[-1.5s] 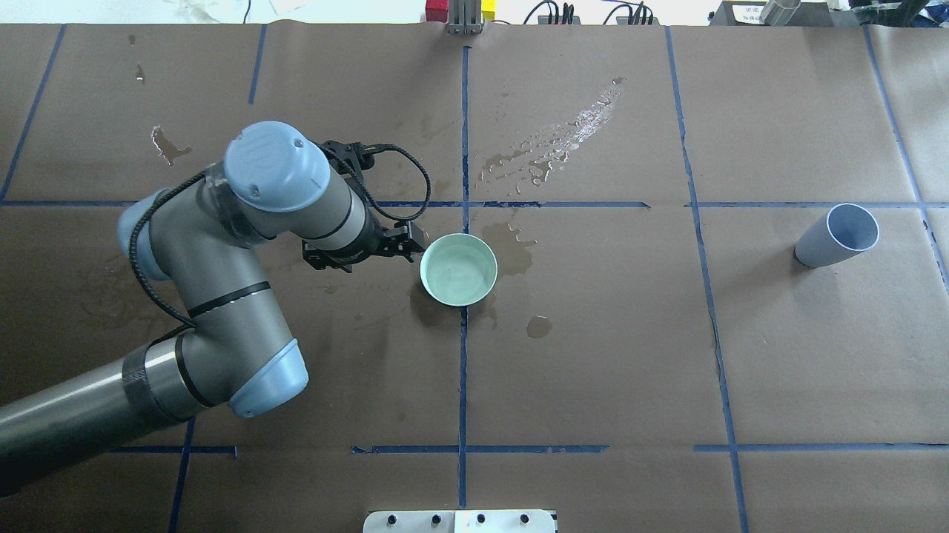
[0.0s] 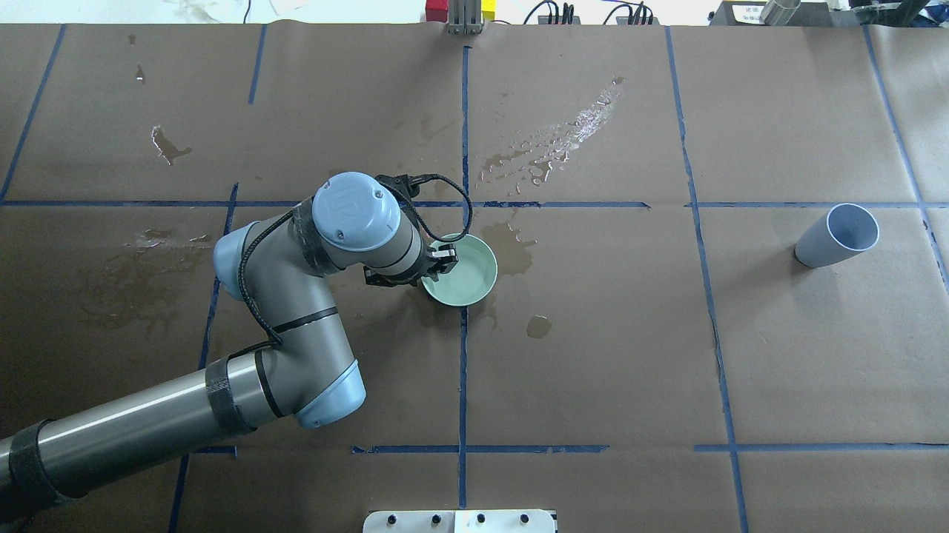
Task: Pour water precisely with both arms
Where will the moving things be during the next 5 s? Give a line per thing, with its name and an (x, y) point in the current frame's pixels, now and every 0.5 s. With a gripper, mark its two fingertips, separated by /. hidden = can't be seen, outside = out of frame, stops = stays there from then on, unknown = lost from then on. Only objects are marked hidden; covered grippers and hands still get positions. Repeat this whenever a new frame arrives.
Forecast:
pale green bowl: (458, 269) (457, 263) (387, 214) (284, 192) (182, 194) (107, 204) (85, 229) (76, 249) (91, 264) (97, 270) (99, 271)
robot's left gripper: (422, 280)/(426, 279) (419, 266)/(420, 265) (356, 216)/(358, 215) (235, 175)/(237, 175) (122, 171)/(123, 171) (77, 204)/(79, 204) (58, 227)/(59, 227) (43, 249)/(44, 249) (62, 265)/(63, 265) (69, 268)/(79, 269) (56, 263)/(90, 267)

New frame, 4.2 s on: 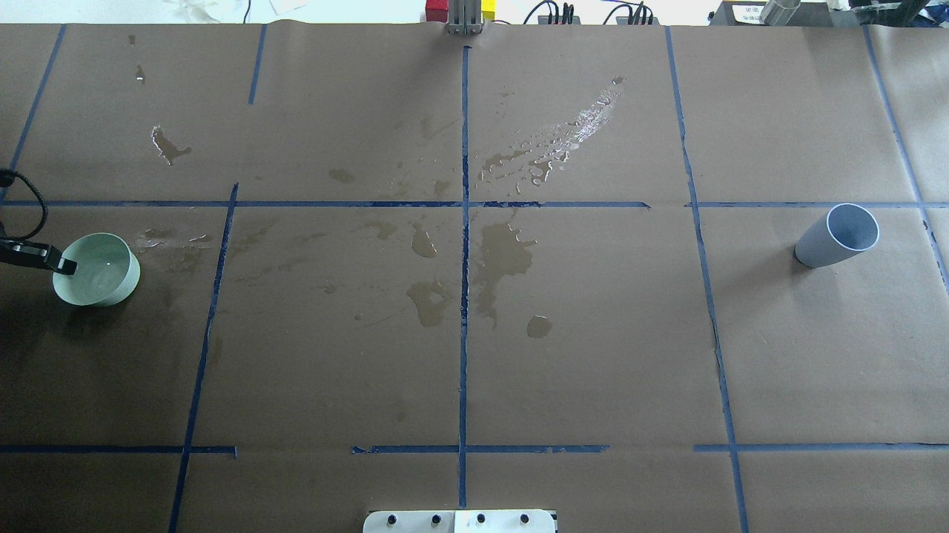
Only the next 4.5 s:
robot's left gripper: (68, 268)/(69, 268) (69, 266)/(84, 268) (45, 257)/(84, 262) outside/(27, 229) outside outside outside outside stops

